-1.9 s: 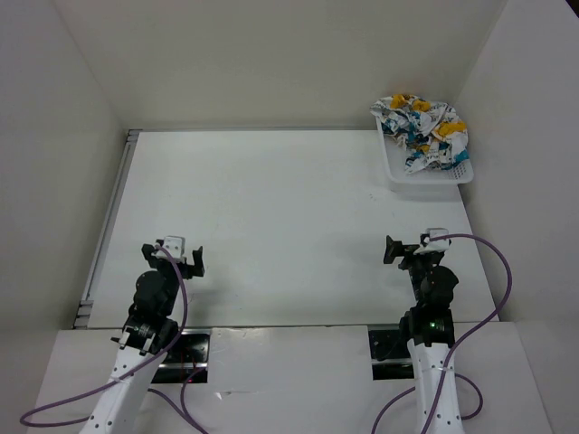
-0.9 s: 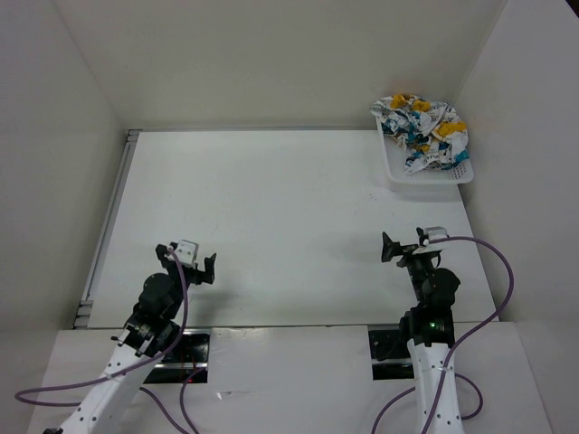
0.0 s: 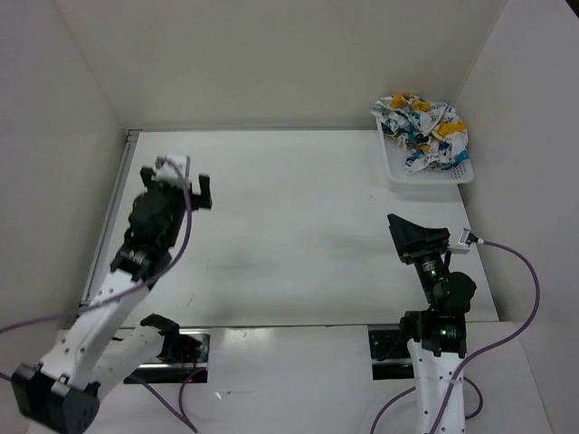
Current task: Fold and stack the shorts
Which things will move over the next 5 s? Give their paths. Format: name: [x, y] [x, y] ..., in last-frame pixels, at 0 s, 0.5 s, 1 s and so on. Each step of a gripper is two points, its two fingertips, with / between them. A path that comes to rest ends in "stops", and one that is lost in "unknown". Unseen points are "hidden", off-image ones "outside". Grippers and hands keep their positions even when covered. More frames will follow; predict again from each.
white, teal and yellow printed shorts: [423, 131] [423, 131] [423, 131] [423, 131] [423, 131] [423, 131] [424, 132] [403, 109] [351, 98] [300, 182] [298, 185]
robot's left gripper: [173, 174]/[208, 179] [207, 170]/[235, 178] [215, 178]/[242, 188] [217, 169]/[244, 179] [212, 175]/[239, 184] [207, 185]/[234, 194] [206, 185]/[233, 193] [200, 176]/[228, 184] [173, 157]/[206, 163] [170, 178]/[202, 184] [175, 198]/[206, 205]
robot's right gripper: [391, 213]/[391, 224] [374, 199]/[376, 220] [334, 184]/[344, 198] [333, 128]/[365, 128] [389, 113]/[414, 122] [405, 122]/[426, 133] [415, 124]/[415, 124] [417, 39]/[417, 39] outside [337, 108]/[361, 116] [259, 186]/[283, 177]

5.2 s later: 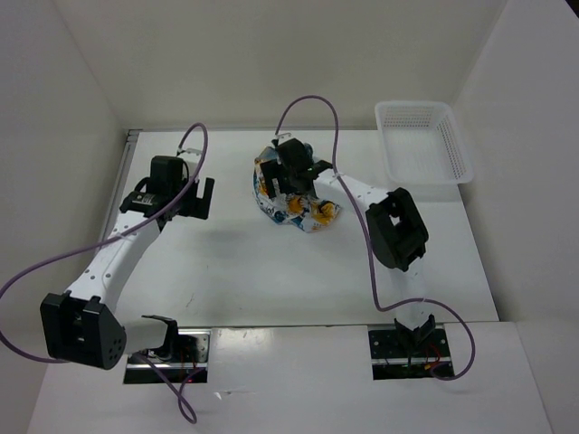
white, teal and yellow printed shorts: [298, 186] [297, 188] [296, 190] [303, 184] [320, 169] [327, 171] [325, 181] [295, 186] [274, 186] stops
robot's left gripper: [175, 200]/[206, 207] [176, 208]/[207, 215] [182, 210]/[212, 218] [215, 213]/[241, 226] [259, 188]/[284, 204] [260, 167]/[286, 179] [297, 165]/[297, 165] [228, 162]/[228, 162] [218, 140]/[218, 140] [223, 157]/[243, 164] [250, 233]/[266, 246]
robot's right gripper: [269, 191]/[294, 183] [271, 157]/[299, 149] [289, 191]/[300, 187] [290, 145]/[290, 145] [307, 127]/[307, 127] [321, 118]/[321, 118] [336, 122]/[336, 122] [338, 144]/[338, 144] [306, 99]/[320, 99] [306, 151]/[333, 153] [326, 172]/[355, 173]

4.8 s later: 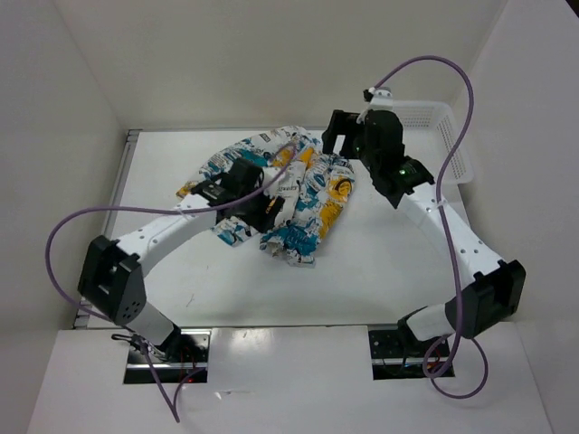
white, teal and yellow printed shorts: [273, 191] [272, 190] [271, 190] [271, 190] [271, 190] [263, 194] [259, 194] [257, 191] [251, 196] [242, 203] [242, 203]
robot's left gripper: [255, 212]/[272, 225] [261, 230]/[269, 236] [256, 235]/[268, 245] [264, 229]/[283, 247] [273, 235]/[273, 235] [180, 190]/[205, 194] [235, 247]/[254, 263] [250, 258]/[252, 259] [201, 268]/[201, 268] [200, 270]/[200, 270] [198, 262]/[198, 262]
robot's right gripper: [323, 136]/[354, 138] [325, 190]/[354, 192] [324, 194]/[351, 197] [325, 203]/[352, 205] [326, 209]/[353, 212] [318, 210]/[345, 212] [319, 182]/[342, 186] [330, 184]/[351, 189] [332, 190]/[353, 197] [318, 198]/[334, 204] [326, 205]/[326, 205]

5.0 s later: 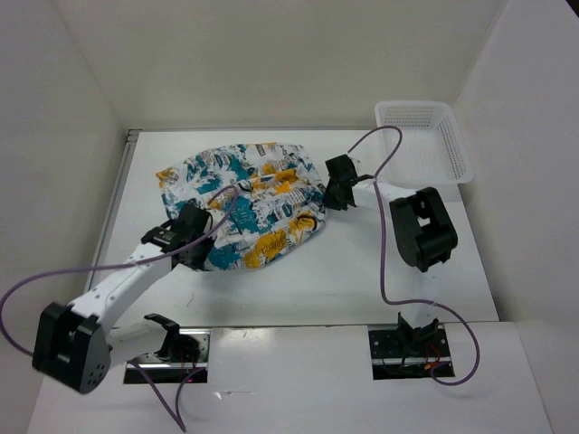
white, teal and yellow printed shorts: [242, 203] [258, 236] [262, 223] [262, 218] [264, 226] [265, 238] [266, 247] [266, 248] [269, 218] [262, 233] [263, 235]
robot's left gripper: [198, 262]/[198, 262] [195, 280]/[195, 280] [199, 229]/[199, 229] [187, 196]/[187, 196] [194, 253]/[212, 263] [186, 205]/[210, 211] [193, 164]/[215, 167] [207, 187]/[213, 187] [205, 159]/[205, 159] [200, 230]/[200, 230] [195, 231]/[195, 231]
robot's right gripper: [327, 205]/[327, 205] [332, 245]/[332, 245] [340, 218]/[340, 218] [337, 198]/[337, 198] [330, 244]/[352, 246] [324, 196]/[346, 198] [330, 195]/[350, 197] [333, 198]/[342, 199] [341, 174]/[341, 174] [321, 250]/[337, 249] [323, 219]/[339, 220]

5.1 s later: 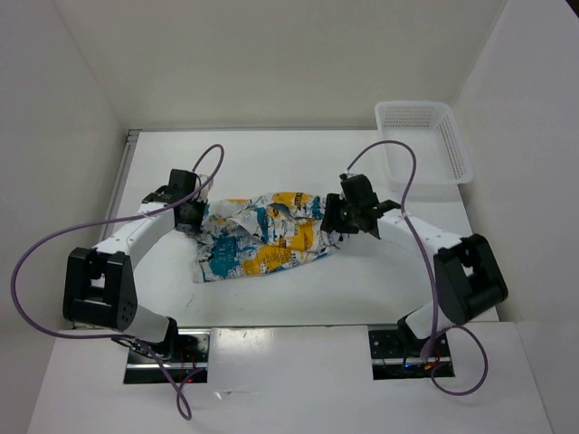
white, teal and yellow printed shorts: [263, 235] [264, 235] [268, 218] [261, 166] [248, 144] [226, 156] [262, 202] [264, 200] [274, 224] [282, 236] [285, 242]
robot's left gripper: [195, 231]/[195, 231] [194, 230]/[194, 230] [177, 188]/[177, 188] [156, 115]/[156, 115] [105, 49]/[105, 49] [64, 19]/[64, 19] [173, 122]/[173, 122] [183, 101]/[183, 101] [206, 196]/[206, 196] [206, 240]/[206, 240] [195, 268]/[212, 283]
robot's right gripper: [321, 227]/[335, 228] [317, 226]/[324, 226] [330, 170]/[330, 170] [335, 124]/[335, 124] [336, 111]/[336, 111] [348, 99]/[348, 99] [330, 126]/[330, 126] [337, 140]/[337, 140] [357, 170]/[357, 170] [370, 186]/[370, 186] [369, 205]/[390, 219]

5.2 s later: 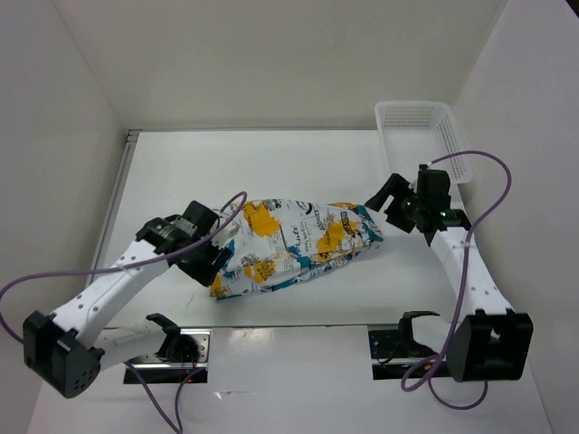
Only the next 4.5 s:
white, teal and yellow printed shorts: [287, 244] [287, 244] [286, 244] [285, 247] [282, 250] [282, 250] [282, 249] [283, 233] [290, 209] [281, 212]
robot's left gripper: [195, 269]/[212, 282] [213, 268]/[228, 279] [224, 281]/[224, 281] [216, 261]/[216, 261] [203, 272]/[214, 282] [208, 253]/[221, 263] [201, 257]/[215, 266] [207, 242]/[221, 250] [233, 199]/[246, 205] [238, 200]/[250, 205]
robot's right gripper: [367, 204]/[387, 218] [362, 214]/[381, 229] [362, 223]/[381, 239] [364, 225]/[383, 241] [366, 222]/[386, 239] [359, 229]/[374, 254] [342, 229]/[355, 252] [349, 233]/[349, 233] [351, 175]/[351, 175] [282, 189]/[282, 189]

